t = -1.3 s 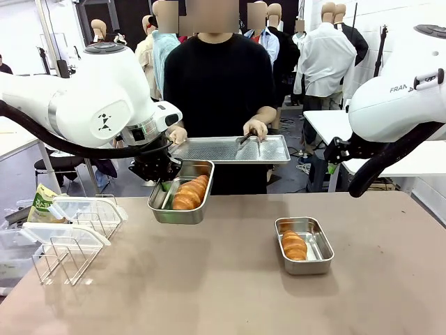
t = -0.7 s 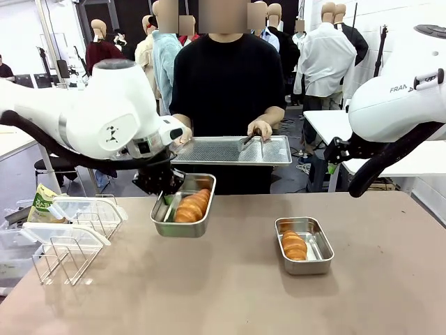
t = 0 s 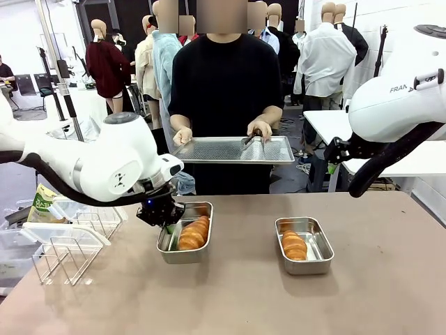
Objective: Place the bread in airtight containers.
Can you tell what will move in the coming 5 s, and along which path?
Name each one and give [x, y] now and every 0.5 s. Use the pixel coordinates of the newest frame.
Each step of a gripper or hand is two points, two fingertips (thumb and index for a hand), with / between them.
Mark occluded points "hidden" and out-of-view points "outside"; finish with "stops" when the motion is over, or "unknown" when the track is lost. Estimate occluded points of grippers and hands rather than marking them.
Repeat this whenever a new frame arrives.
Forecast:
rectangular steel container: [185, 232] [187, 244] [190, 246] stops
golden croissant: [194, 235] [194, 246] [197, 248] stops
flat metal tray: [232, 149] [232, 149] [233, 149] [233, 149] [233, 150] [233, 151] [235, 150] [236, 150] [251, 147] [280, 141] [332, 133]
metal tongs with dark handle: [254, 140] [255, 140] [255, 140] [255, 140] [256, 141] [256, 141] [257, 141] [259, 139] [272, 135] [287, 129] hidden
hand on the left: [183, 143]/[179, 148] [184, 143]/[179, 148] [184, 143]/[180, 148] [184, 143]/[180, 148] [184, 143]/[180, 148] [185, 144]/[180, 149] [185, 144]/[181, 149] [187, 143]/[182, 148] [198, 142]/[196, 148] [228, 141]/[231, 148] [313, 138]/[316, 144]
hand on the right: [249, 135]/[266, 140] [250, 135]/[266, 140] [250, 135]/[266, 140] [250, 135]/[267, 141] [251, 136]/[267, 141] [252, 136]/[268, 142] [252, 136]/[268, 141] [253, 135]/[270, 140] [269, 128]/[284, 134] [295, 120]/[306, 124] [320, 119]/[325, 118]
robot's left gripper: [171, 232]/[170, 232] [172, 242]/[171, 242] [175, 242]/[174, 242] [177, 246]/[170, 246] [183, 242]/[163, 243] [188, 240]/[159, 241] [188, 240]/[159, 241] [188, 240]/[159, 241] [187, 230]/[158, 229] [184, 194]/[155, 190] [172, 181]/[144, 177]

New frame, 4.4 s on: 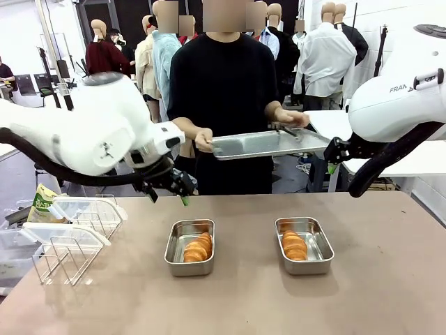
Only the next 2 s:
flat metal tray: [269, 143] [322, 135] [363, 134] [377, 144] [377, 146]
hand on the left: [211, 141]/[214, 149] [296, 139]/[299, 145] [351, 139]/[355, 144] outside outside
hand on the right: [291, 120]/[302, 126] [315, 119]/[321, 120] [331, 121]/[334, 118] outside outside
robot's left gripper: [186, 201]/[157, 198] [172, 179]/[144, 174] [172, 181]/[145, 176] [126, 185]/[110, 167] [75, 208]/[80, 185]

